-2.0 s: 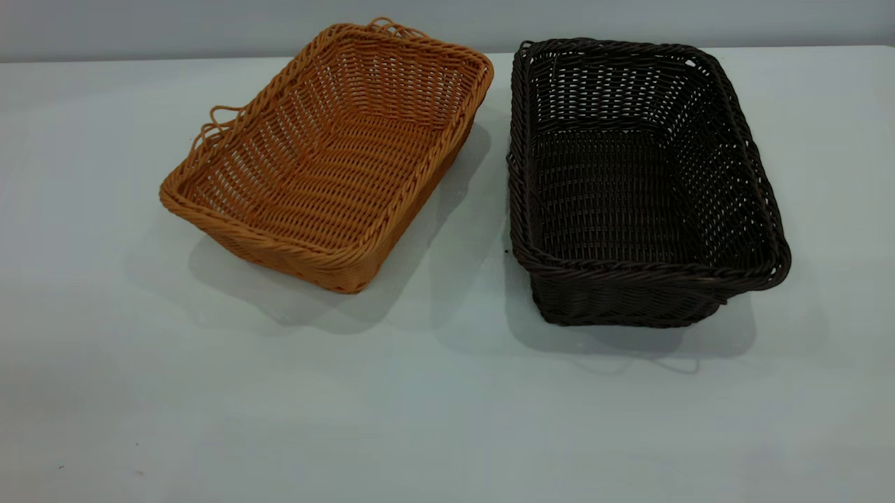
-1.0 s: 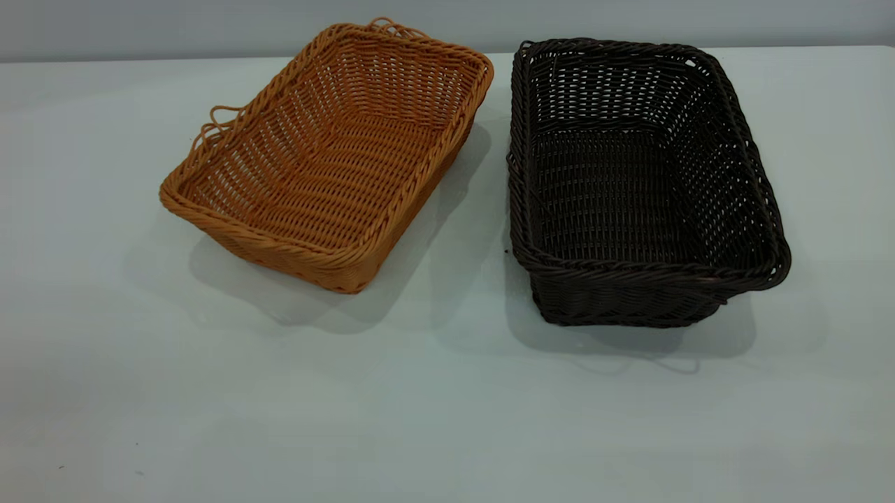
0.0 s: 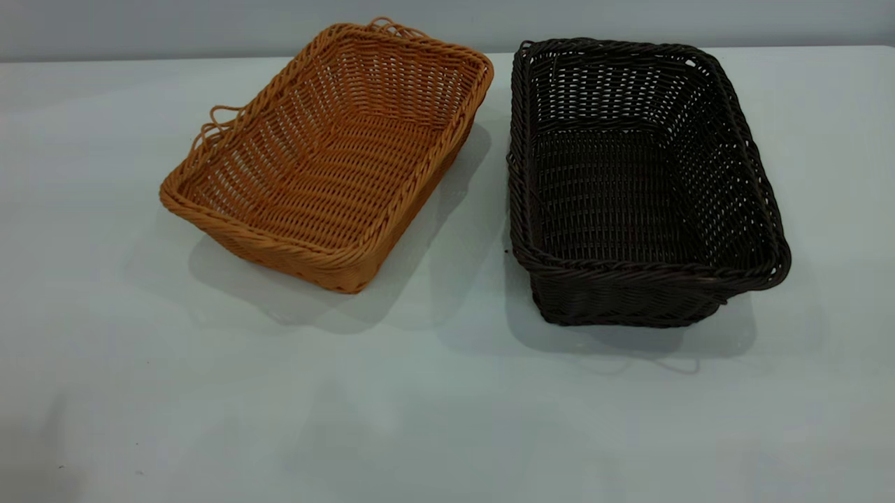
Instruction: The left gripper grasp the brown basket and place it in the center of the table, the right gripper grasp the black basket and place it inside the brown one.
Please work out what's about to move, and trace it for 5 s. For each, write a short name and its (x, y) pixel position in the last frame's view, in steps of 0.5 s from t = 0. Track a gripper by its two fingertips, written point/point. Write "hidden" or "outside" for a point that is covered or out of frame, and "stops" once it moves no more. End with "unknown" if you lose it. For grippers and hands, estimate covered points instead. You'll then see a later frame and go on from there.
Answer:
brown wicker basket: (333, 161) (333, 161) (333, 161) (337, 160) (338, 122) (331, 87) (319, 59) (315, 62) (365, 154) (440, 238) (442, 239)
black wicker basket: (638, 183) (638, 183) (638, 183) (638, 183) (638, 183) (629, 178) (614, 171) (687, 118) (791, 75) (790, 85) (675, 120)
robot's left gripper: outside outside (245, 79)/(284, 90) (288, 110)/(313, 117) (301, 76)/(308, 78) (296, 8)/(303, 10) outside outside (400, 72)/(401, 76) (489, 151)/(490, 167) (407, 29)/(443, 53)
robot's right gripper: outside outside outside outside (661, 219)/(721, 276) (628, 258)/(674, 318) (657, 271)/(692, 309) (803, 172)/(810, 179) outside outside outside

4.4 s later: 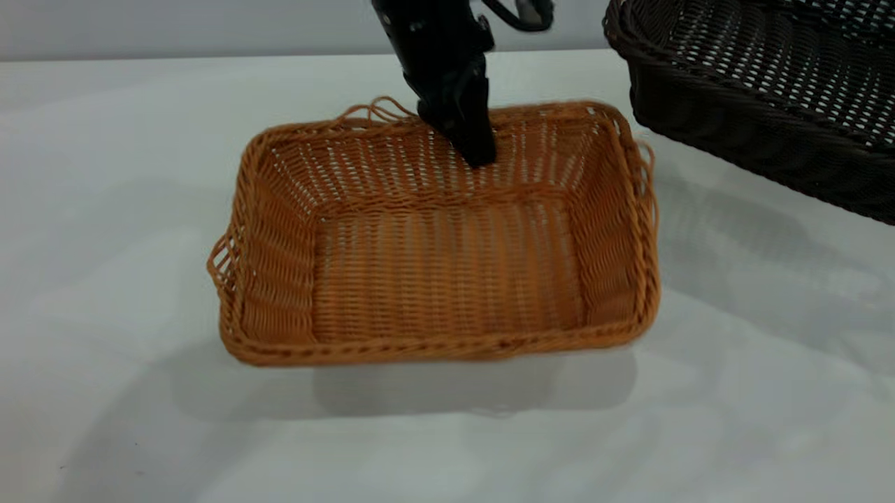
black wicker basket: (822, 75) (707, 110) (592, 145) (477, 180) (440, 178) (438, 174) (440, 189) (437, 201) stops
robot's left gripper: (484, 150)/(485, 157) (466, 96)/(490, 125) outside outside outside outside outside outside outside outside outside
robot's right gripper: outside outside (793, 112)/(800, 118) (658, 170)/(666, 175) (608, 184)/(617, 189) (616, 151)/(623, 156) (604, 186)/(613, 191) (567, 137)/(622, 170) outside outside outside

